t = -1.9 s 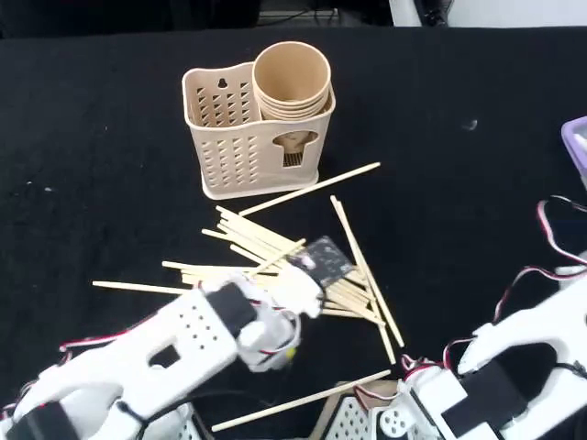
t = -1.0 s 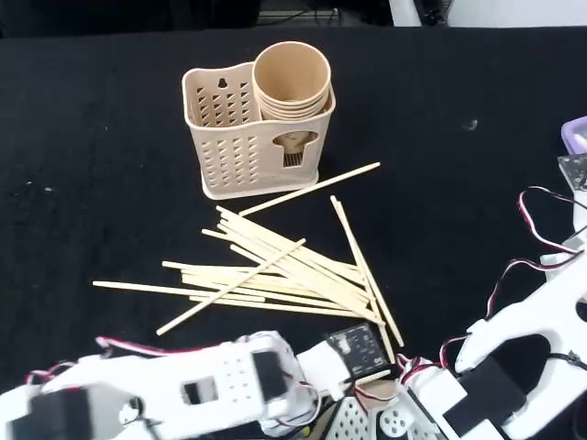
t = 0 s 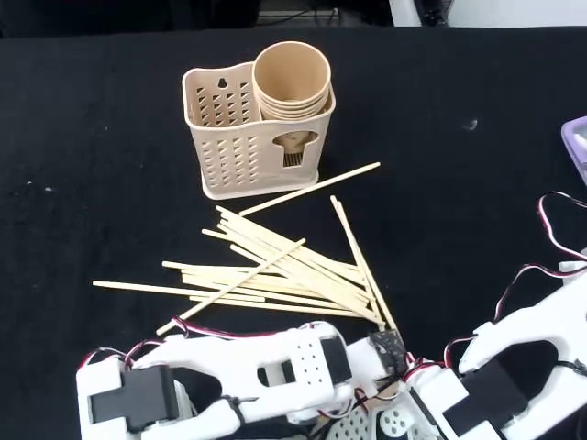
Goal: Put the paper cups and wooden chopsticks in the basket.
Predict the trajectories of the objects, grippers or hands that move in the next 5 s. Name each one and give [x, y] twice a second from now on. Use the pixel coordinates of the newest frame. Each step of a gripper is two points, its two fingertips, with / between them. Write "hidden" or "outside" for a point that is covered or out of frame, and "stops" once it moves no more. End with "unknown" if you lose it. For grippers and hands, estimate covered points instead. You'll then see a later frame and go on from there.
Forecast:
wooden chopstick: [307, 400] hidden hidden [255, 301] stops
wooden chopstick: [363, 280] [363, 280] [363, 280] [363, 280] [363, 280] [363, 280] [363, 280] [366, 278] [398, 261] [404, 202] [339, 134]
wooden chopstick: [370, 274] [370, 274] [370, 274] [370, 274] [370, 274] [370, 274] [370, 274] [371, 274] [403, 260] [408, 203] [343, 136]
left gripper: [310, 394]/[312, 401] [298, 350]/[300, 356] [274, 320]/[278, 332] [247, 294]/[254, 314] [174, 273]/[191, 287] [116, 272]/[138, 275] [108, 278]/[130, 277] stops
right gripper: outside outside outside [532, 247]/[556, 249] [466, 242]/[493, 237] [394, 253]/[424, 239] [351, 251]/[382, 234] [346, 243]/[365, 234] [374, 224]/[385, 219] [390, 183]/[399, 179] [329, 121]/[339, 117]

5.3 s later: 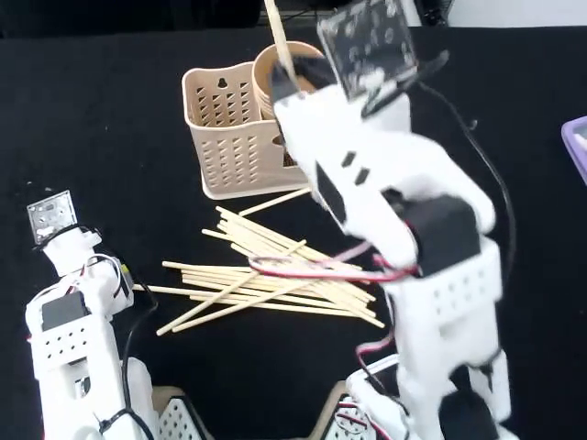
wooden chopstick: [255, 301] [255, 301] [255, 301] [255, 301] [255, 301] [255, 301] [254, 298] [258, 329] [258, 354] stops
wooden chopstick: [295, 87] [238, 55] [227, 68] [213, 79] [207, 99] [207, 110] stops
wooden chopstick: [299, 89] [242, 57] [232, 70] [222, 81] [230, 96] [238, 104] stops
wooden chopstick: [231, 287] [231, 287] [231, 287] [231, 287] [231, 287] [231, 287] [231, 287] [233, 294] [238, 300] [243, 314] [248, 329]
wooden chopstick: [296, 256] [296, 256] [296, 256] [296, 256] [296, 256] [296, 256] [296, 255] [301, 253] [312, 250] [316, 249] [320, 247]
wooden chopstick: [295, 261] [295, 261] [295, 261] [295, 261] [295, 261] [295, 261] [298, 261] [305, 263] [335, 254] [339, 252] [342, 250]
wooden chopstick: [293, 267] [293, 267] [293, 267] [293, 267] [293, 267] [293, 267] [293, 267] [299, 268] [314, 255] [325, 259] [337, 262]
wooden chopstick: [307, 286] [307, 286] [307, 286] [307, 286] [307, 286] [307, 286] [306, 288] [295, 306] stops
wooden chopstick: [283, 255] [283, 255] [283, 255] [283, 255] [283, 255] [283, 255] [283, 256] [281, 269] [293, 273] stops
right gripper: [283, 66]/[295, 62] [233, 27]/[244, 26] [219, 21]/[231, 19] [202, 15]/[232, 13] [222, 60]/[263, 51] [264, 184]/[298, 166] [293, 269]/[319, 244] [307, 284]/[328, 257] [332, 273]/[351, 251] [334, 266]/[351, 245] [335, 258]/[351, 240]

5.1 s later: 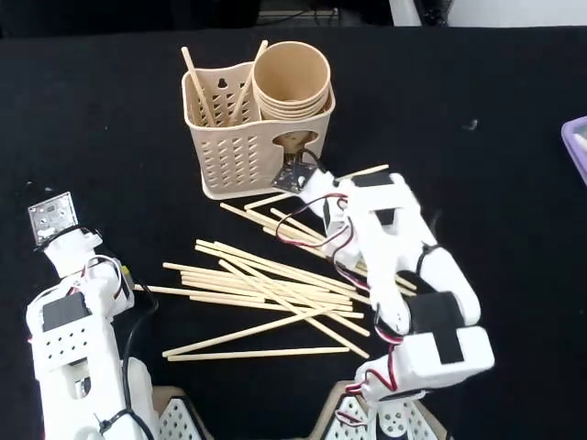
wooden chopstick: [249, 332] [249, 332] [249, 332] [249, 332] [249, 332] [249, 332] [249, 332] [249, 332] [252, 340] [254, 346] [254, 346]
wooden chopstick: [295, 236] [299, 226] [287, 226] [251, 240] [235, 241] [230, 233] [196, 196] [159, 120] [172, 70] [193, 61] [205, 97]
wooden chopstick: [321, 247] [328, 240] [323, 241] [300, 254] [289, 254] [287, 248] [259, 219] [232, 164] [221, 120] [216, 96] hidden
wooden chopstick: [343, 249] [346, 241] [341, 242] [322, 256] [315, 261] [314, 260] [311, 254] [304, 267] [276, 321] [254, 360] [247, 362]
wooden chopstick: [293, 273] [293, 273] [293, 274] [293, 276] [293, 277] [293, 277] [293, 277] [293, 278] [292, 285] [292, 291] [292, 291]
right gripper: [336, 257]/[351, 238] [337, 250]/[348, 236] [328, 251]/[336, 240] [304, 264]/[310, 254] [293, 265]/[298, 255] [289, 259]/[294, 250] [271, 232]/[275, 224] [255, 184]/[261, 177] [214, 97]/[224, 91] [187, 43]/[209, 38] [189, 53]/[236, 46]

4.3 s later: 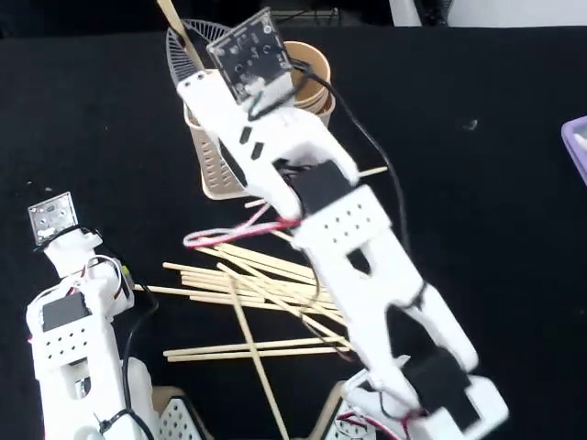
wooden chopstick: [188, 46] [200, 82] [213, 119] stops
wooden chopstick: [216, 96] hidden hidden [247, 101] stops
wooden chopstick: [257, 359] [249, 361] [242, 363] [242, 363] [242, 363] [242, 363] [242, 363] [242, 363] [241, 363] [237, 365] [232, 368]
left gripper: [108, 280]/[130, 278] [108, 280]/[130, 278] [108, 280]/[130, 278] [108, 280]/[130, 278] [105, 284]/[140, 288] [107, 289]/[151, 298] [138, 296]/[178, 312] [190, 306]/[223, 330] [194, 305]/[220, 313] [191, 304]/[211, 310] [172, 291]/[202, 295]
right gripper: [186, 38]/[198, 35] [188, 49]/[225, 43] [191, 59]/[252, 50] [320, 135]/[366, 128] [372, 210]/[408, 207] [391, 249]/[420, 250] [393, 243]/[417, 247] stops

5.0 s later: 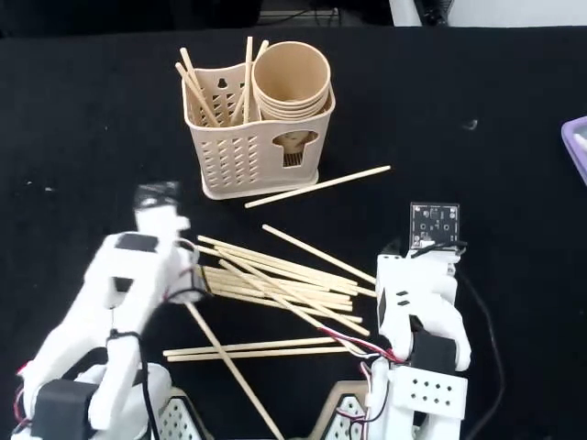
wooden chopstick: [232, 368] [230, 370] [227, 372] [227, 372] [230, 373] [231, 373] [223, 374] [232, 372] [242, 371] [244, 375] [245, 368]
left gripper: [172, 291]/[202, 295] [180, 299]/[206, 314] [188, 307]/[210, 333] [191, 311]/[215, 343] [192, 319]/[213, 347] [193, 325]/[209, 345] [188, 328]/[205, 355] [188, 329]/[201, 351] [197, 331]/[205, 352] [208, 336]/[215, 365] [215, 342]/[220, 368]

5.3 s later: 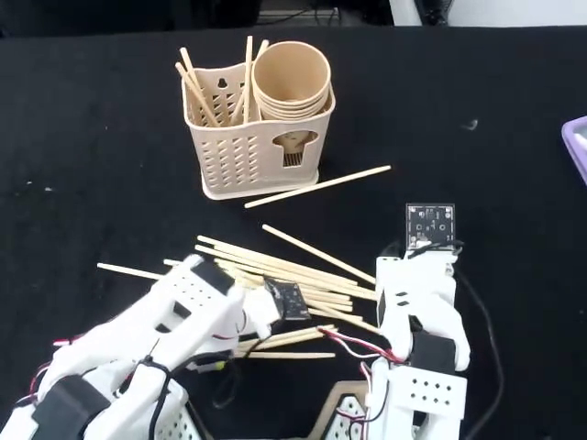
wooden chopstick: [249, 346] [233, 308] [224, 254] [252, 221] [266, 197] [287, 175] [262, 127] [215, 75] [211, 75] [218, 89] [225, 103]
wooden chopstick: [247, 344] [230, 304] [221, 249] [248, 218] [261, 195] [282, 172] [256, 125] [208, 74] [201, 79] [205, 98] [209, 117]
wooden chopstick: [244, 356] [244, 334] [234, 284] [254, 240] [259, 227] [259, 210] [256, 211] [247, 226] stops
wooden chopstick: [336, 262] [336, 262] [336, 261] [340, 252] [343, 242] stops
wooden chopstick: [303, 300] [303, 299] [304, 289] [305, 241] [298, 215] stops
wooden chopstick: [296, 273] [296, 273] [297, 265] [301, 236] [299, 213] [297, 209] [297, 207] stops
left gripper: [216, 348]/[219, 363] [195, 312]/[199, 323] [176, 266]/[180, 278] [208, 241]/[213, 250] [220, 221]/[225, 229] [234, 199]/[238, 207] [223, 146]/[230, 150] [204, 79]/[216, 79] [189, 71]/[208, 68] [176, 77]/[203, 74] [163, 82]/[197, 79]

